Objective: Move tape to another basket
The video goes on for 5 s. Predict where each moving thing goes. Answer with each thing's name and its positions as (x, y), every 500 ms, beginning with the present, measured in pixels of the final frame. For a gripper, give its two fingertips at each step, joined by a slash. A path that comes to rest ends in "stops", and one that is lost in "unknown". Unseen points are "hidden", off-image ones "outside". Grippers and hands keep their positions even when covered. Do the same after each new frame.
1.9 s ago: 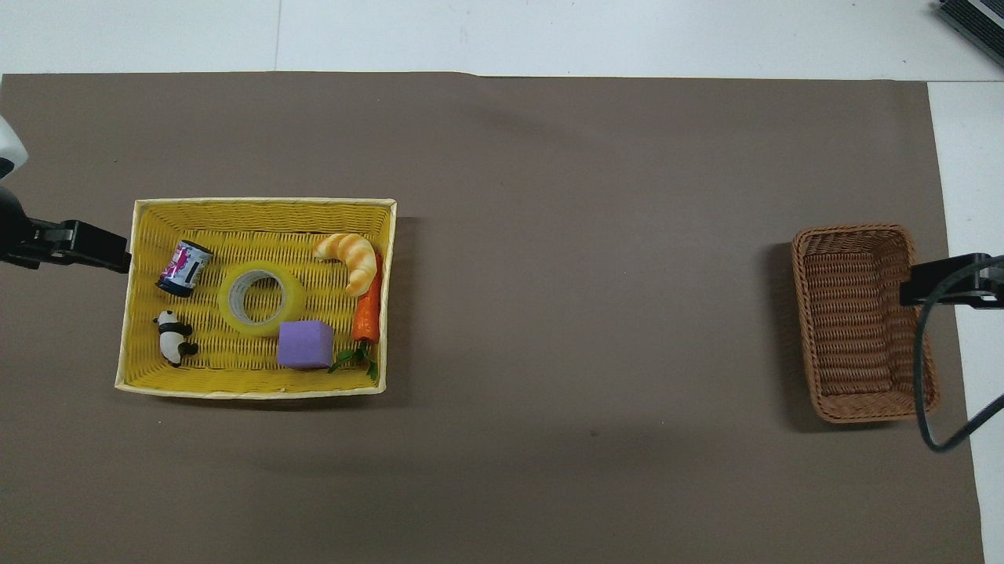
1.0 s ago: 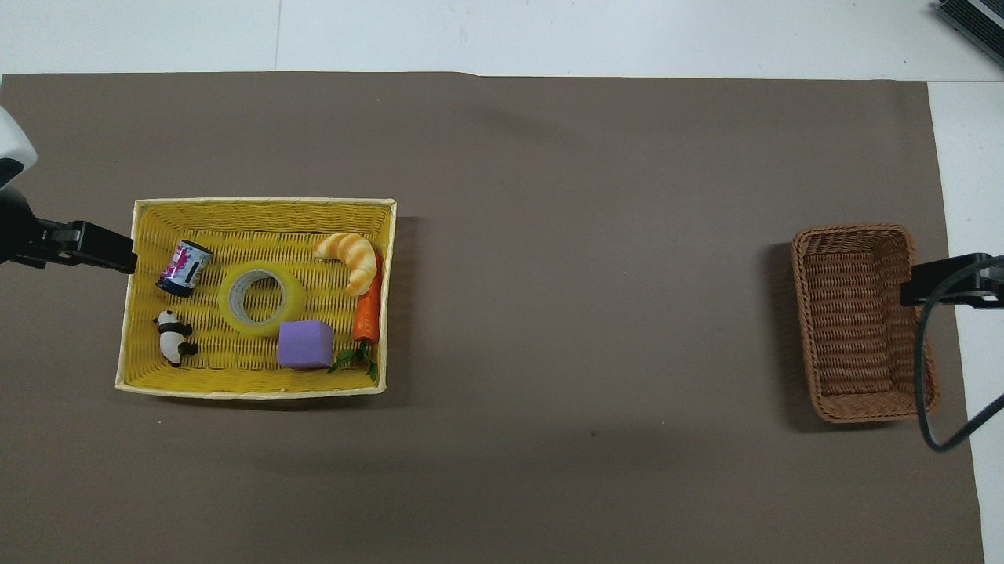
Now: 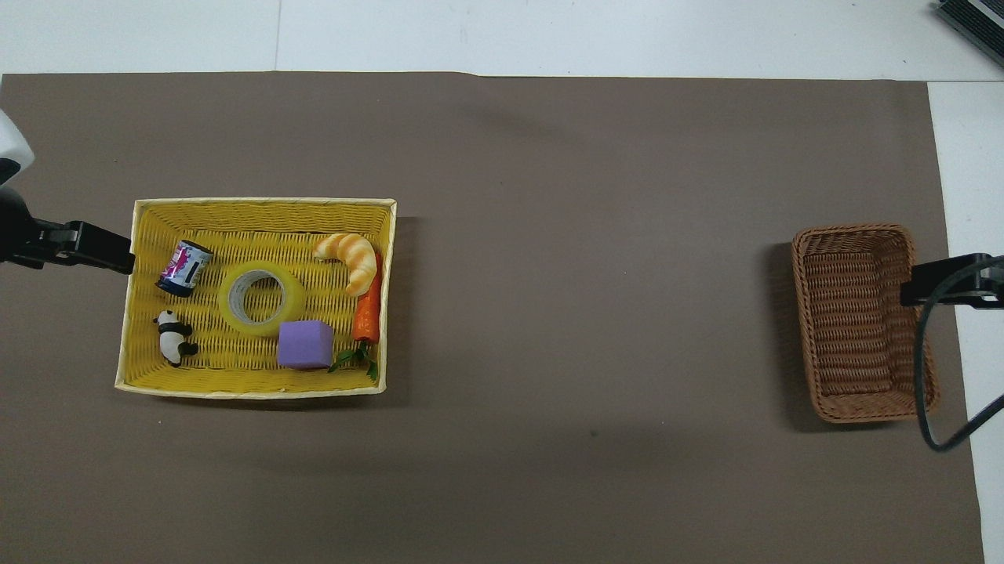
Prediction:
yellow tape roll: (260, 298) (260, 298) (260, 298) (260, 298) (260, 298) (260, 298) (256, 301) (244, 290) (228, 267) (266, 262) (365, 278)
robot's left gripper: (123, 262)/(38, 258) (125, 266)/(41, 263) (134, 264)/(52, 265) (183, 256)/(112, 271) (235, 293)/(176, 308) (240, 303)/(198, 315) (237, 310)/(224, 314) (219, 295)/(206, 299) (201, 267)/(186, 272) (231, 273)/(217, 278) (342, 290)/(329, 296)
robot's right gripper: outside/(907, 295) outside/(906, 295) outside/(907, 295) outside/(907, 296) outside/(907, 296) outside/(907, 296) outside/(906, 297) outside/(907, 297) (1000, 315)/(905, 300) (916, 327)/(832, 318) (716, 319)/(642, 314)

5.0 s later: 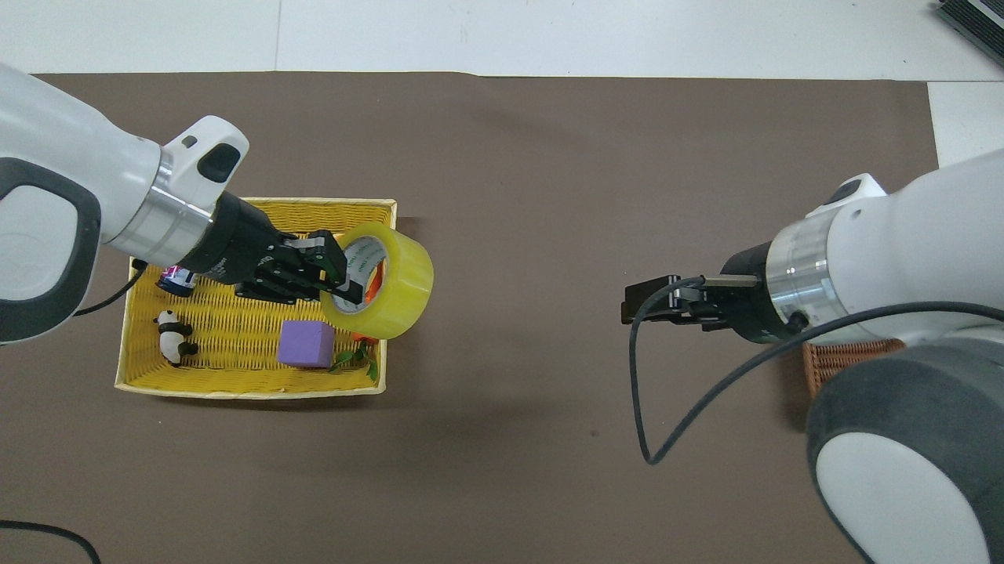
yellow tape roll: (376, 280) (493, 304) (525, 319) (536, 327) (539, 326) (578, 316) (702, 299) (802, 324) (857, 331) (865, 339) (870, 343)
robot's left gripper: (353, 292)/(340, 297) (471, 311)/(457, 314) (499, 326)/(485, 328) (511, 333)/(496, 335) (515, 329)/(493, 333) (464, 277)/(408, 300) (342, 252)/(280, 270) (185, 247)/(112, 262) (103, 275)/(14, 269) stops
robot's right gripper: (704, 320)/(630, 315) (595, 345)/(525, 321) (597, 345)/(530, 317) (584, 341)/(539, 321) (581, 341)/(542, 324) (602, 333)/(563, 316) (763, 302)/(726, 290) (870, 329)/(837, 330) (896, 325)/(862, 330) (905, 332)/(874, 338) (910, 337)/(864, 345)

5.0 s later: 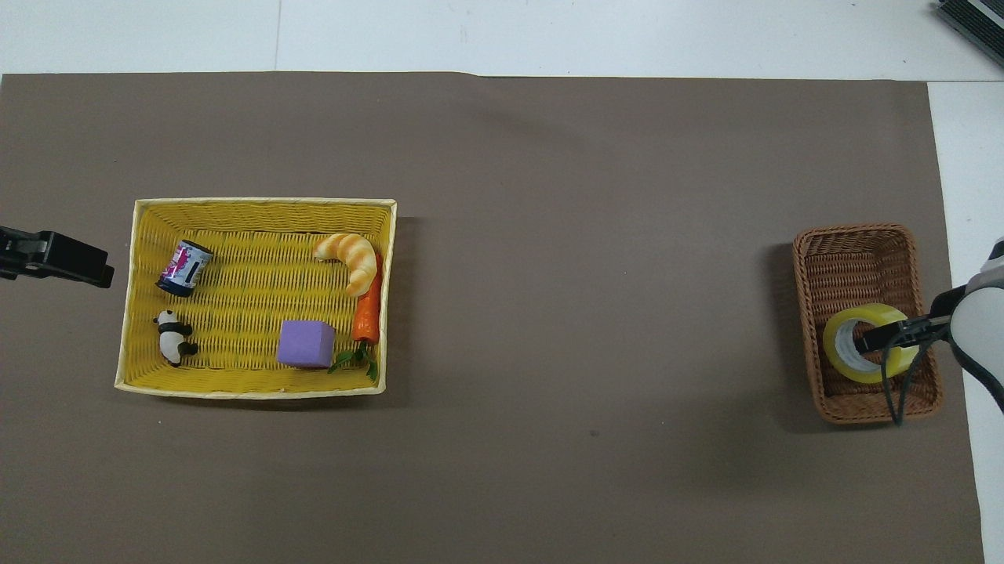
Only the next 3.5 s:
yellow tape roll: (871, 343) (879, 344) (891, 343) stops
robot's right gripper: (913, 337)/(863, 345) (929, 309)/(874, 320) (914, 262)/(849, 272) (887, 285)/(813, 274) outside/(915, 283) outside/(940, 296) stops

